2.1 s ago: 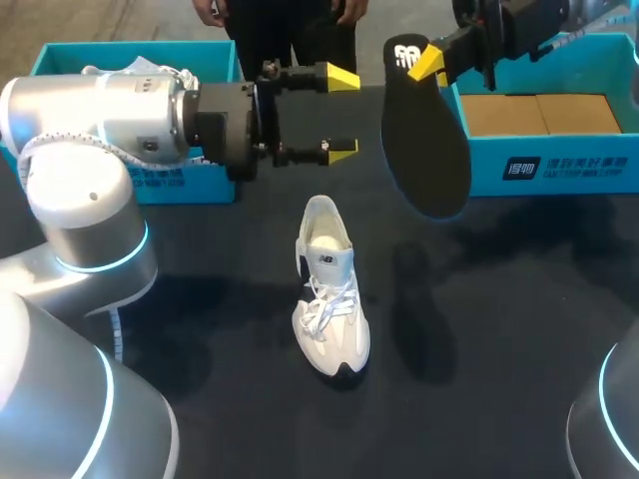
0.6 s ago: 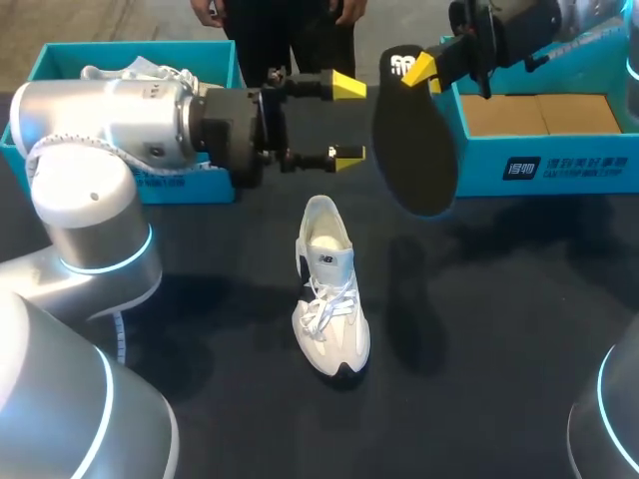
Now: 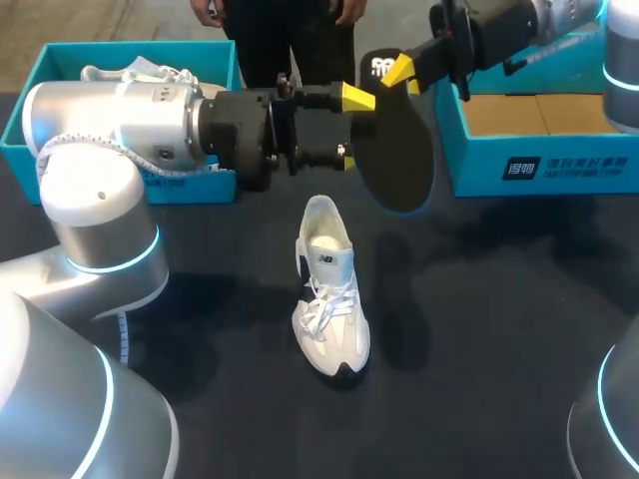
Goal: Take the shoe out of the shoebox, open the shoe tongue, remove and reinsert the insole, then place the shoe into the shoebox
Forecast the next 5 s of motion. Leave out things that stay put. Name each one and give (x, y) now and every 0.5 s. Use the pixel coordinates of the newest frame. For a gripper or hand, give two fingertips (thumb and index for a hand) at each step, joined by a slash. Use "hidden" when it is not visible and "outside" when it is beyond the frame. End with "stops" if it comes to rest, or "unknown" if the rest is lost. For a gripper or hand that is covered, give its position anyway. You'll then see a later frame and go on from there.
black and blue insole: (392, 135) (392, 140) (389, 140) (388, 139) (382, 136) (377, 132) (375, 130) (372, 127) (371, 125) (369, 121) (351, 110)
human hand on the left: (223, 17)/(220, 27) (223, 17)/(220, 27) (223, 17)/(220, 27) (223, 17)/(220, 27) (227, 15)/(224, 25) (235, 13)/(231, 22) (259, 6)/(255, 12) outside outside outside outside
robot's left gripper: (374, 105)/(374, 149) (374, 121)/(374, 141) (378, 133)/(378, 136) (377, 131)/(377, 135) (370, 126)/(370, 129) (366, 123)/(366, 126) (363, 120)/(363, 123) (361, 118)/(361, 121) (360, 114)/(360, 118) (359, 110)/(359, 114) (336, 107)/(336, 111)
robot's right gripper: (385, 87)/(386, 89) (386, 93)/(387, 94) (383, 98)/(383, 99) (389, 74)/(396, 102) (424, 64)/(436, 121) (457, 59)/(468, 117) (466, 57)/(473, 114) (459, 69)/(467, 126) (450, 79)/(457, 134) stops

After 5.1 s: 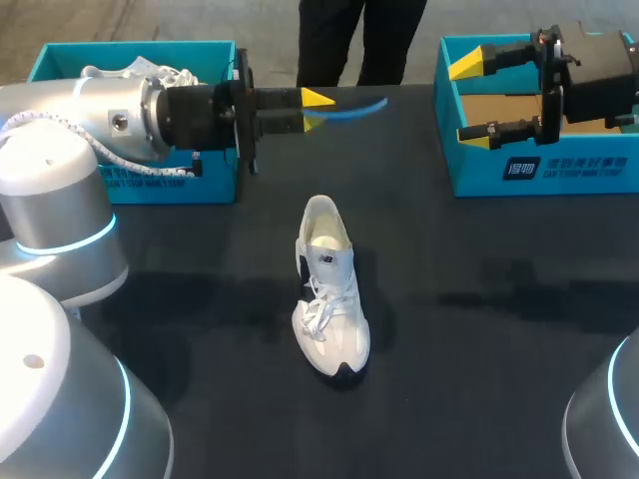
black and blue insole: (346, 108) (349, 101) (349, 99) (351, 114) (353, 129) (355, 142) (355, 148) stops
robot's left gripper: (334, 104)/(334, 109) (339, 102)/(339, 106) (341, 98)/(341, 101) (341, 102)/(342, 102) (340, 114)/(340, 112) (345, 120)/(344, 117) stops
robot's right gripper: (449, 78)/(457, 133) (449, 78)/(457, 133) (449, 78)/(457, 133) (449, 78)/(457, 133) (449, 78)/(457, 133) (431, 69)/(455, 122) (403, 50)/(446, 101) (358, 51)/(419, 86) (318, 55)/(390, 74) (321, 68)/(398, 71) (322, 71)/(399, 68)

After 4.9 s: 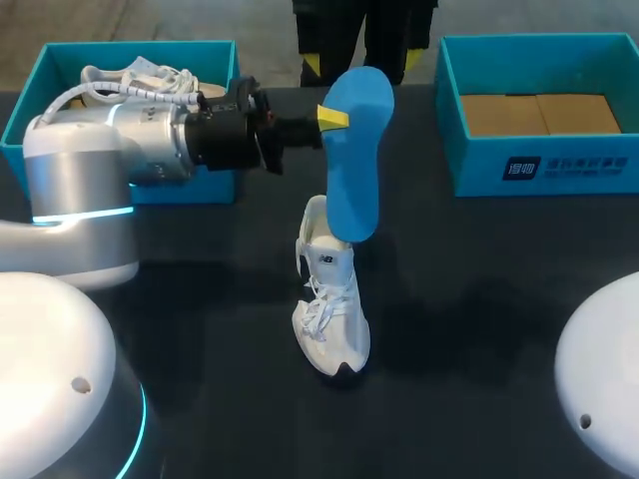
black and blue insole: (355, 151) (354, 151) (353, 151) (349, 150) (341, 147) (336, 142) (334, 138) (331, 133) (330, 126) (332, 108) (330, 90)
robot's left gripper: (348, 123)/(348, 120) (347, 122)/(346, 120) (346, 123)/(345, 120) (342, 122)/(341, 119) (334, 119)/(334, 117) (327, 112)/(326, 109) (324, 109)/(323, 107) (321, 109)/(321, 106) (324, 108)/(323, 106) (324, 103)/(324, 103) (323, 99)/(323, 101)
robot's right gripper: (323, 72)/(400, 68) (323, 71)/(400, 68) (316, 68)/(393, 68) (355, 49)/(429, 63) (401, 44)/(464, 70) (410, 56)/(454, 94) (423, 70)/(448, 117) (433, 89)/(441, 139) stops

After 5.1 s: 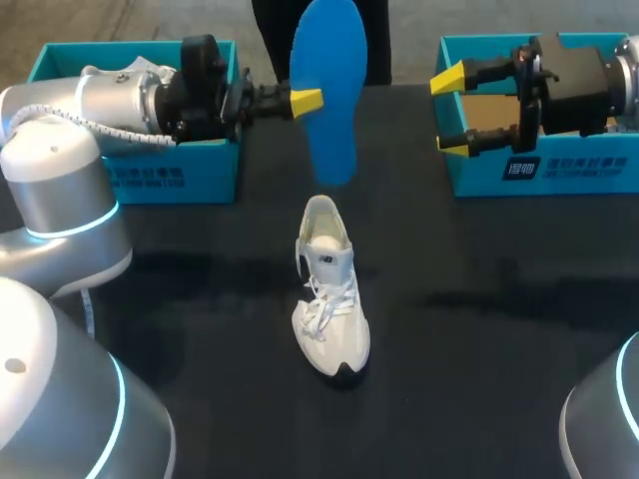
black and blue insole: (329, 86) (328, 87) (328, 103) (328, 117) (326, 112) (332, 108) (347, 104) (359, 102) (360, 100) (364, 90) (368, 73)
robot's left gripper: (321, 93)/(321, 95) (319, 91)/(320, 94) (319, 109)/(319, 113) (319, 110)/(318, 113) (317, 102)/(316, 105) (323, 102)/(323, 105) (339, 99)/(339, 102) (349, 95)/(349, 98) (349, 97)/(349, 100) (348, 88)/(346, 114) (320, 101)/(311, 144)
robot's right gripper: (431, 91)/(437, 141) (431, 91)/(437, 141) (431, 91)/(437, 141) (430, 91)/(437, 141) (428, 91)/(435, 142) (399, 90)/(407, 142) (371, 79)/(381, 132) (359, 96)/(363, 122) (357, 109)/(357, 111) (363, 99)/(363, 101) (367, 92)/(368, 93)

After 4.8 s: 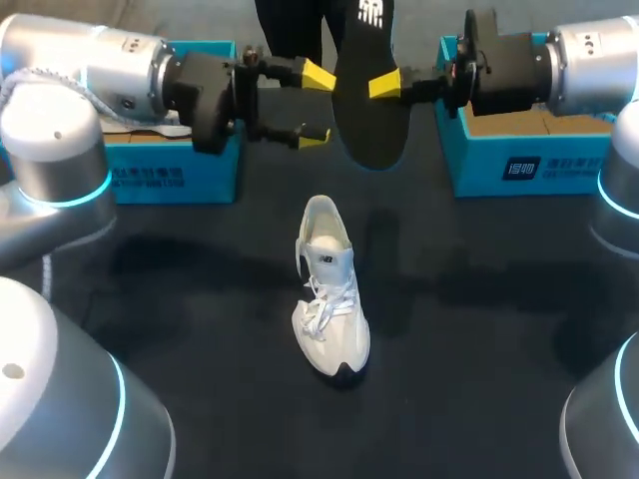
black and blue insole: (370, 81) (364, 62) (360, 64) (356, 66) (351, 68) (344, 79) (335, 97) (330, 114) (326, 122) (322, 127) (318, 132)
human hand on the left: outside outside outside outside outside outside (313, 3)/(307, 12) (328, 6)/(322, 18) (340, 7)/(335, 20) (350, 7)/(346, 21) (360, 7)/(357, 22)
robot's left gripper: (332, 87)/(327, 134) (311, 113)/(297, 153) (306, 110)/(293, 150) (306, 119)/(290, 157) (295, 150)/(275, 184) (279, 173)/(259, 206) (271, 188)/(249, 218) (279, 191)/(256, 224) (275, 173)/(253, 215) (278, 172)/(250, 218) (282, 167)/(253, 213)
robot's right gripper: (370, 92)/(370, 94) (364, 86)/(364, 87) (357, 82)/(357, 83) (352, 89)/(352, 88) (354, 97)/(353, 97) (346, 110)/(346, 109) (336, 128)/(336, 127) (330, 146)/(330, 145) (323, 152)/(322, 152) (322, 154)/(321, 153) (318, 159)/(318, 159)

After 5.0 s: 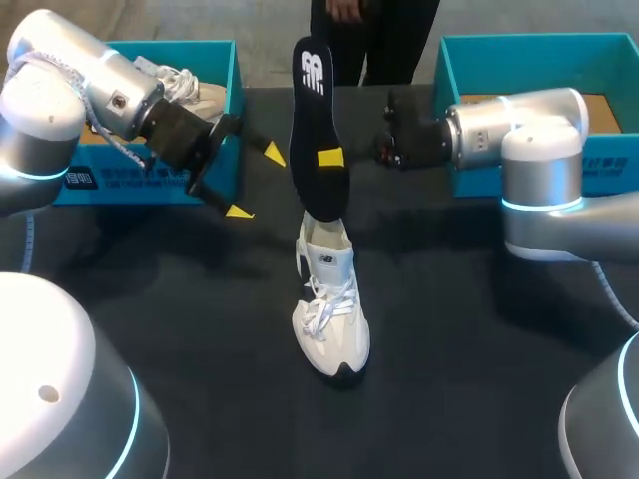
black and blue insole: (318, 132) (320, 149) (320, 165) (320, 179) (321, 194) (322, 207) (324, 211) (324, 211) (325, 215) (326, 221) (327, 227)
human hand on the left: (360, 7)/(357, 22) (359, 6)/(356, 21) (354, 4)/(351, 15) (349, 1)/(345, 8) outside outside outside outside outside outside outside
robot's left gripper: (282, 167)/(253, 213) (279, 171)/(250, 217) (279, 175)/(250, 221) (279, 175)/(249, 220) (281, 175)/(250, 220) (283, 177)/(252, 221) (283, 177)/(253, 223) (277, 180)/(248, 226) stops
robot's right gripper: (318, 159)/(318, 159) (320, 176)/(320, 175) (320, 191)/(320, 190) (318, 200)/(319, 199) (321, 217)/(321, 216) (324, 235)/(324, 235) (322, 225)/(322, 220) (316, 216)/(316, 215) (318, 234)/(318, 234) (318, 241)/(318, 240) (316, 222)/(316, 220)

